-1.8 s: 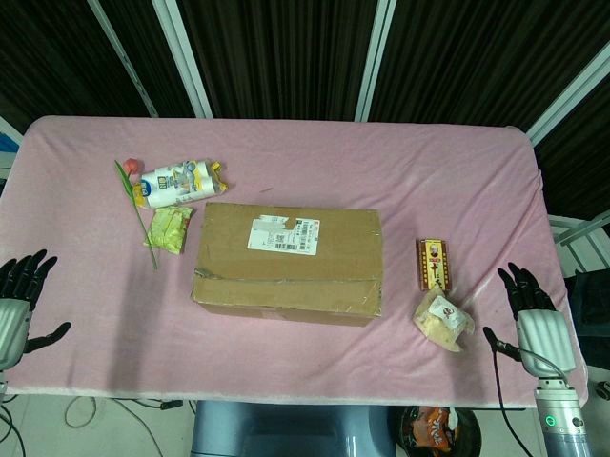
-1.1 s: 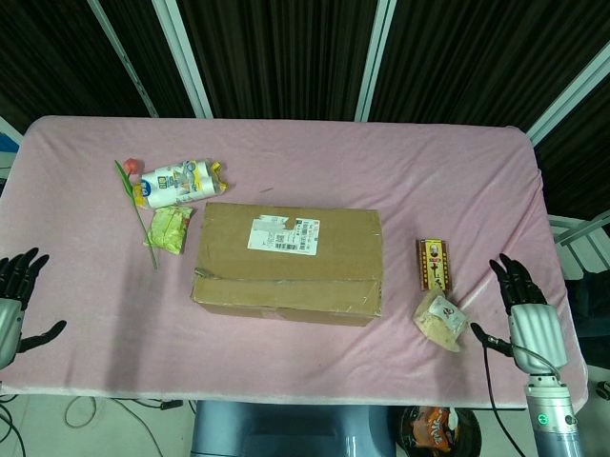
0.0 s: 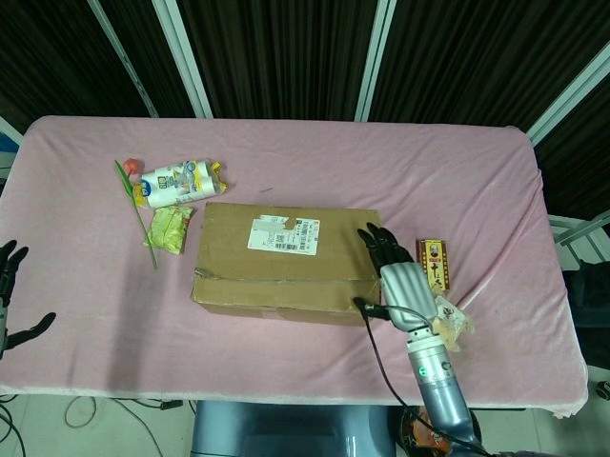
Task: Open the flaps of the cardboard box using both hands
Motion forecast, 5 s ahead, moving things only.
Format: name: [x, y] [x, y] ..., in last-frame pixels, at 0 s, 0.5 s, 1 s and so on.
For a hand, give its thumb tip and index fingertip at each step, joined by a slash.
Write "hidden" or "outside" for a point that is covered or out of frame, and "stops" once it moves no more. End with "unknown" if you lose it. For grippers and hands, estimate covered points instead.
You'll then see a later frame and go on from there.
left robot hand: [53, 315]/[27, 249] [55, 315]/[27, 249] [56, 316]/[28, 249] [56, 316]/[29, 250] [61, 320]/[39, 252] [80, 321]/[70, 252] [134, 280]/[140, 222] [188, 247]/[208, 203] [228, 234]/[254, 202] [242, 229]/[267, 202] [242, 232]/[270, 205]
right robot hand: [356, 301]/[359, 230] [339, 274]/[339, 195] [316, 231]/[319, 151] [307, 179]/[320, 105] [338, 172]/[358, 98] [439, 257]/[459, 188] [455, 276]/[478, 207] [465, 287]/[491, 219] [465, 285]/[494, 217] stops

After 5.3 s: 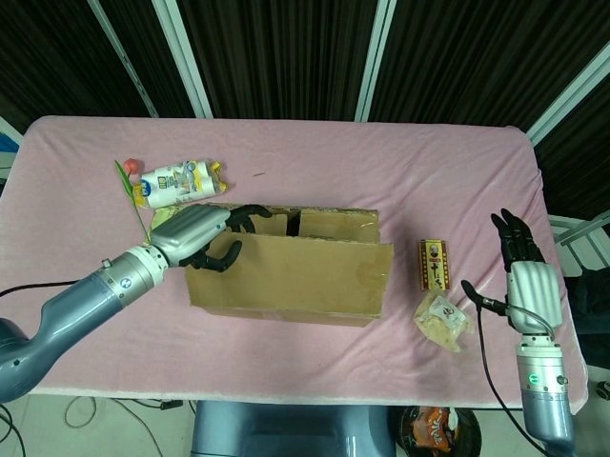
brown cardboard box: [289, 264] [289, 264] [289, 277] stops
left robot hand: [238, 244]/[271, 215] [248, 306]/[285, 275] [230, 328]/[269, 292] [170, 312]/[202, 257] [91, 310]/[94, 250] [62, 316]/[50, 257] [59, 313]/[45, 254] [61, 314]/[47, 254] [62, 315]/[49, 255] stops
right robot hand: [464, 282]/[493, 216] [460, 285]/[488, 218] [458, 286]/[486, 218] [454, 290]/[478, 223] [424, 280]/[433, 210] [367, 267]/[358, 201] [303, 267]/[278, 220] [287, 278]/[261, 249] [288, 281]/[261, 250] [302, 271]/[260, 243] [327, 254]/[258, 228]

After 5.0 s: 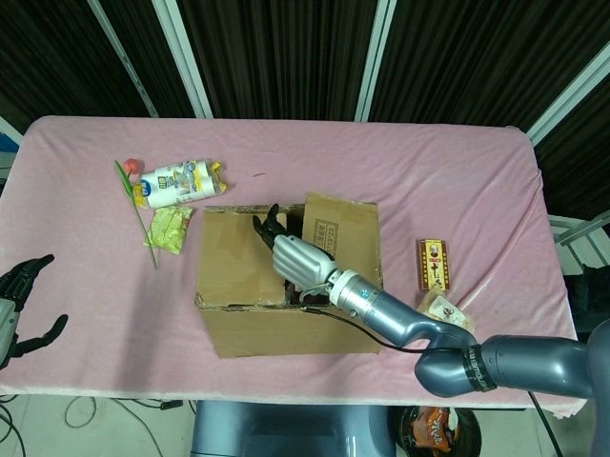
left robot hand: [66, 317]/[52, 257] [67, 319]/[55, 258] [69, 321]/[58, 259] [70, 322]/[59, 260] [70, 322]/[59, 260] [71, 322]/[60, 261] [71, 322]/[60, 261] [73, 323]/[63, 260] [106, 316]/[108, 253] [181, 287]/[202, 238] [247, 265]/[279, 236]
right robot hand: [327, 254]/[258, 228] [330, 229]/[264, 206] [350, 213]/[282, 198] [374, 205]/[299, 189] [403, 193]/[322, 175] [436, 182]/[351, 161] [470, 183]/[386, 158] [503, 186]/[428, 160] [505, 231]/[473, 206] [485, 307]/[487, 242] [483, 308]/[485, 244]

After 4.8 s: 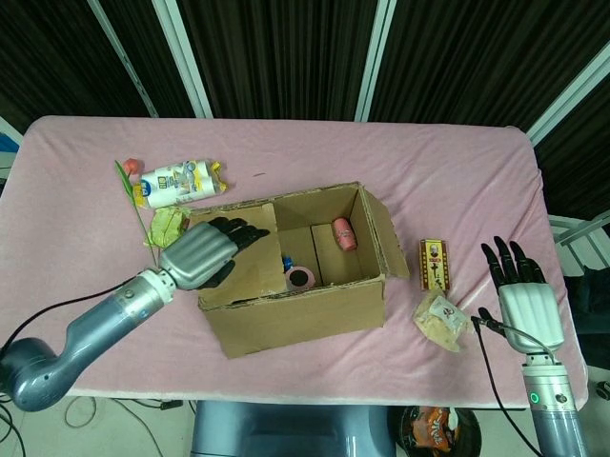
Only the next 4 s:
left robot hand: [233, 263]/[268, 231] [268, 269]/[296, 244] [286, 269]/[311, 247] [280, 262]/[307, 234] [254, 249]/[283, 222] [198, 255]/[229, 225] [126, 267]/[155, 233] [89, 281]/[107, 248] [78, 317]/[72, 243]
right robot hand: [481, 309]/[483, 246] [484, 306]/[489, 242] [486, 303]/[493, 238] [485, 302]/[492, 236] [482, 302]/[490, 236] [481, 302]/[488, 236] [481, 300]/[487, 235] [477, 307]/[484, 240] [470, 323]/[481, 253]

